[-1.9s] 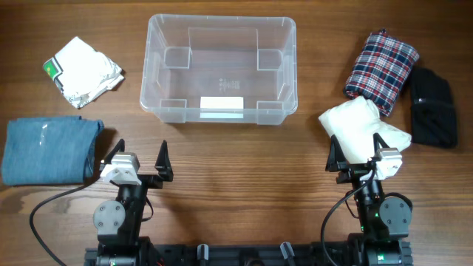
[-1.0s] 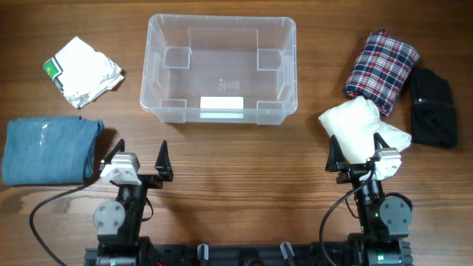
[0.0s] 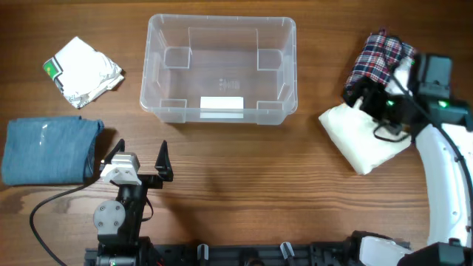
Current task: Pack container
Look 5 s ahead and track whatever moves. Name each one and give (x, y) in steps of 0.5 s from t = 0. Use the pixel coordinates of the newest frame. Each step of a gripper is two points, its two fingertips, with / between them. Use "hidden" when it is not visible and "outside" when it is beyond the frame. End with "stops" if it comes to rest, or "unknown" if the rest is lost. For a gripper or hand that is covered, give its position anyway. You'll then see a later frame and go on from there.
cream folded cloth: (363, 134) (363, 134) (375, 115) (388, 96) (344, 69) (245, 37) (206, 32) (188, 51) (190, 53) (220, 50) (242, 53)
robot's right gripper: (347, 96)/(376, 116) (393, 147)/(406, 179) (375, 135)/(383, 152) (373, 136)/(374, 138) (402, 66)/(402, 68) (245, 63)/(248, 64) (211, 53)/(216, 53) (201, 49)/(206, 47) (194, 63)/(194, 59) (185, 64)/(183, 47) (182, 32)/(212, 3)

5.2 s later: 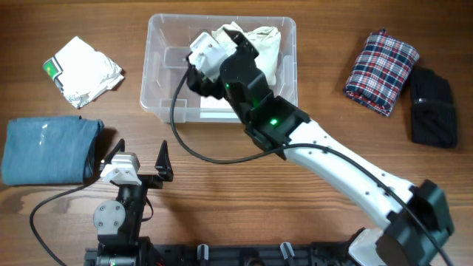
cream folded cloth: (246, 55) (244, 55) (243, 55) (243, 56) (243, 56) (243, 57) (243, 58) (231, 66) (209, 80) (200, 83) (197, 83)
robot's right gripper: (191, 67)/(222, 34) (227, 44)/(266, 25) (226, 59)/(256, 45) (227, 73)/(256, 60) (230, 71)/(260, 57) (255, 36)/(286, 25) (256, 38)/(277, 31) (262, 47)/(264, 46) (221, 58)/(223, 57) (216, 66)/(218, 66) (214, 72)/(215, 72)

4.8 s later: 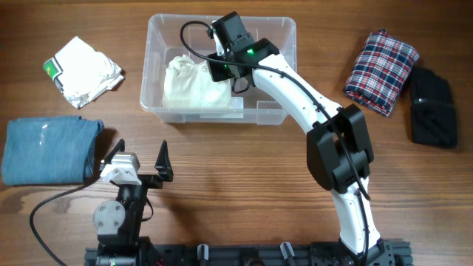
plaid folded cloth: (381, 72) (381, 72) (381, 72) (381, 72) (379, 69) (382, 66) (313, 48) (277, 56) (256, 76) stops
robot's right gripper: (214, 68)/(216, 68) (196, 75)/(225, 60) (324, 16)/(364, 22) (370, 88)/(399, 107) (373, 74)/(396, 94) (385, 80)/(385, 81) (333, 36)/(335, 37) (260, 61)/(262, 62) (242, 65)/(270, 68) (362, 47)/(392, 65) (423, 102)/(461, 114)

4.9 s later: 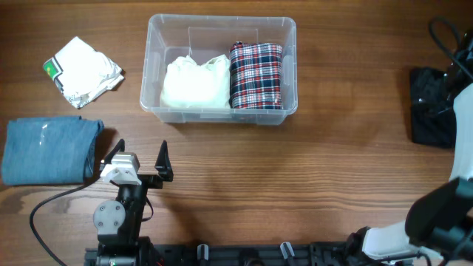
black folded cloth: (433, 108) (433, 108) (410, 79) (358, 53) (269, 45) (261, 67) (259, 70) stops
robot's left gripper: (123, 140)/(163, 141) (123, 140)/(163, 141) (123, 140)/(163, 141) (123, 140)/(163, 141) (123, 140)/(163, 141) (123, 140)/(163, 141) (123, 140)/(163, 141) (127, 138)/(167, 142) (128, 123)/(168, 117) (59, 138)/(97, 111) (58, 160)/(95, 143)
robot's right gripper: (423, 92)/(461, 107) (419, 110)/(449, 116) (441, 114)/(441, 114) (391, 22)/(391, 22) (273, 51)/(273, 51) (253, 64)/(288, 73) (323, 12)/(364, 30) (446, 39)/(471, 75) stops

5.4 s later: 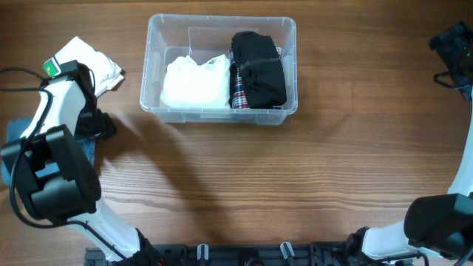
folded blue jeans: (50, 150) (49, 150) (58, 146) (78, 110) (126, 59) (191, 50) (192, 64) (194, 71) stops
robot's left gripper: (66, 148)/(102, 139) (81, 138)/(95, 138) (88, 145)/(88, 145) (87, 88)/(88, 88) (124, 45)/(125, 46) (183, 38)/(183, 39) (179, 19)/(184, 46) (86, 36)/(130, 52) (81, 44)/(118, 47) (79, 66)/(113, 65) (106, 71)/(106, 71)

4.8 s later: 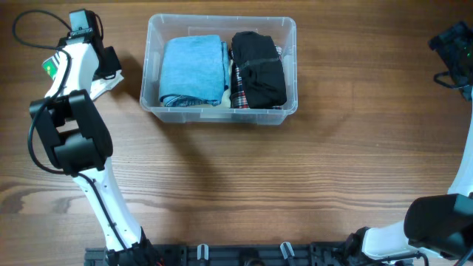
white shirt with green print: (83, 72) (93, 52) (133, 37) (183, 58) (191, 61) (190, 61) (197, 67) (196, 66) stops
robot's left gripper: (103, 70)/(106, 69) (85, 42)/(85, 41) (121, 7)/(121, 7) (183, 34)/(183, 34) (197, 35)/(201, 36) (189, 67)/(189, 67) (213, 94)/(213, 94) (184, 62)/(197, 60) (109, 114)/(160, 108) (87, 136)/(134, 129) (103, 133)/(144, 130)

